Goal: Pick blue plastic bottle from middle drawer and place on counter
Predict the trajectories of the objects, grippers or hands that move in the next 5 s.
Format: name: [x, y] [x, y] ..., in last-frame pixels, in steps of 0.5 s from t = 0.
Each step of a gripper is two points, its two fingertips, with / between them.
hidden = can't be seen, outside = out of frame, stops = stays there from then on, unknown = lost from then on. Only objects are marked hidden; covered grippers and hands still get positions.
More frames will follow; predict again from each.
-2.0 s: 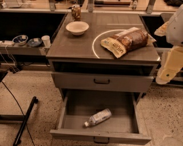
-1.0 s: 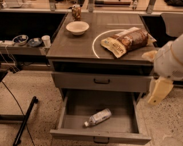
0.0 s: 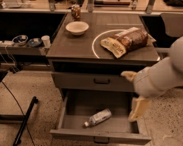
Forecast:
robot gripper: [121, 74]/[130, 120] [110, 93]/[124, 135] [105, 100]/[122, 141] [102, 101]/[118, 138] [100, 105]/[114, 136] [98, 104]/[111, 133] [96, 105]/[108, 132] [96, 108]/[108, 132] [96, 111]/[108, 132] [96, 107]/[108, 132] [96, 104]/[108, 132]

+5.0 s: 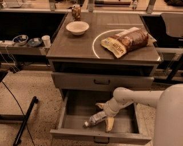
blue plastic bottle: [99, 117] [99, 117] [99, 117] [99, 117] [99, 117] [98, 118] [99, 119] [102, 119] [106, 113] [108, 95] [107, 75]
robot gripper: [96, 104]/[108, 132] [96, 102]/[108, 131] [97, 101]/[108, 130] [97, 102]/[107, 128] [96, 106]/[104, 126] [96, 112]/[102, 124] [97, 113]/[102, 125] [101, 112]/[106, 126] [105, 106]/[112, 121] [106, 87]/[113, 103] [102, 68]/[110, 83]

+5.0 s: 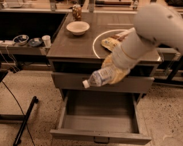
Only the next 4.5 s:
blue plastic bottle: [107, 75] [99, 64] [87, 56] [84, 51] [81, 45] [79, 41] [77, 40] [77, 40] [77, 43] [77, 43]
robot gripper: [102, 68]/[110, 83] [94, 56]/[103, 71] [83, 50]/[91, 62] [80, 45]/[88, 57] [77, 39]/[85, 51] [75, 35]/[83, 47] [75, 34]/[81, 46] [73, 31]/[81, 47] [72, 24]/[85, 51] [83, 11]/[97, 41]

